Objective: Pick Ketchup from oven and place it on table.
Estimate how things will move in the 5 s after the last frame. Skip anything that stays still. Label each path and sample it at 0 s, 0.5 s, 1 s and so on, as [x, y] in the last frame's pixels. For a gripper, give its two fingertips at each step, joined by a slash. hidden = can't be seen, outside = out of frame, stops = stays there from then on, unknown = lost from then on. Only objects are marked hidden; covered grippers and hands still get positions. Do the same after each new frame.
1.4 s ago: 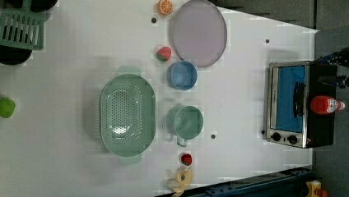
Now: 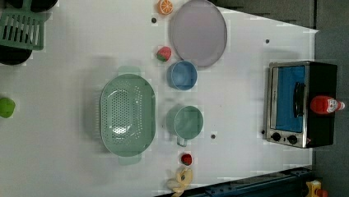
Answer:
red ketchup bottle: [326, 105] [326, 105] [328, 107] [332, 107] [325, 62] [265, 72] [241, 93] [239, 96] [236, 97] [233, 97] [232, 97]
robot gripper: outside [343, 94]/[342, 116] [334, 97]/[334, 117] [336, 98]/[336, 116] [317, 57]/[327, 79] [256, 69]/[269, 88] [234, 89]/[245, 105] [260, 85]/[271, 104] [294, 76]/[305, 99] [328, 66]/[339, 95] [333, 68]/[345, 97]

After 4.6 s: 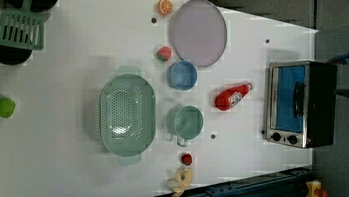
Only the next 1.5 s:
robot gripper: [338, 64]/[347, 94] [331, 70]/[343, 98] [325, 76]/[337, 102] [315, 82]/[330, 107]

